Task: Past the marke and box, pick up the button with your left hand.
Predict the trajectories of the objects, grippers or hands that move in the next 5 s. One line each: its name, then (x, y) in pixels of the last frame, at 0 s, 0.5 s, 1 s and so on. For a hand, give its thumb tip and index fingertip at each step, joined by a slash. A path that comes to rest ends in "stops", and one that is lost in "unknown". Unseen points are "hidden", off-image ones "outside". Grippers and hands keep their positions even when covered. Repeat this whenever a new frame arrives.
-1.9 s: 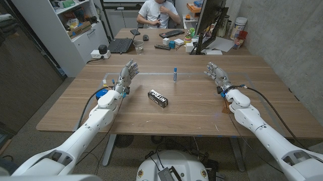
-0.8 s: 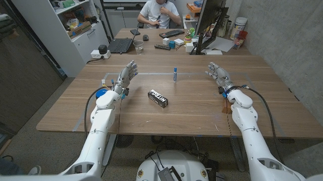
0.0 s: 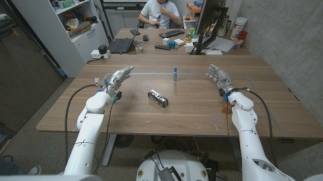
left robot hand: (130, 76)/(133, 67) (125, 78)/(125, 70) (121, 81)/(117, 73) (116, 83)/(108, 76) (106, 88)/(98, 79) (99, 90)/(88, 81) (97, 90)/(85, 83) (97, 89)/(86, 83) (99, 87)/(89, 81) (101, 87)/(91, 81) (104, 88)/(95, 82)
right robot hand: (206, 74)/(211, 65) (206, 73)/(211, 64) (207, 72)/(212, 63) (207, 72)/(212, 63) (205, 74)/(209, 64) (203, 75)/(207, 65) (202, 76)/(206, 66) (201, 76)/(205, 66) (201, 76)/(205, 66) (200, 75)/(204, 65) (198, 74)/(202, 63)

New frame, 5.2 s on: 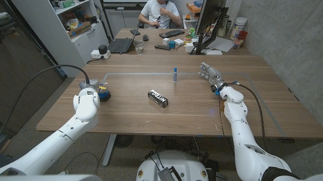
left robot hand: (105, 88)/(97, 82) (108, 88)/(101, 82) (110, 88)/(105, 82) (111, 90)/(105, 84) (111, 92)/(104, 85) (111, 93)/(105, 86) (112, 94)/(105, 87) (112, 96)/(106, 87) (112, 98)/(107, 89) stops

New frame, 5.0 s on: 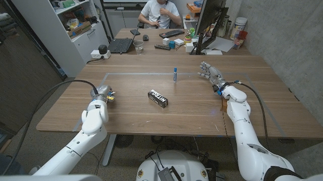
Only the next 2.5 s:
blue round button: (105, 94) (105, 89) (104, 82) (102, 78) (100, 74) (98, 71)
left robot hand: (113, 99)/(110, 89) (112, 94)/(111, 84) (110, 87)/(109, 76) (107, 83)/(107, 72) (105, 79)/(105, 68) (103, 76)/(103, 65)

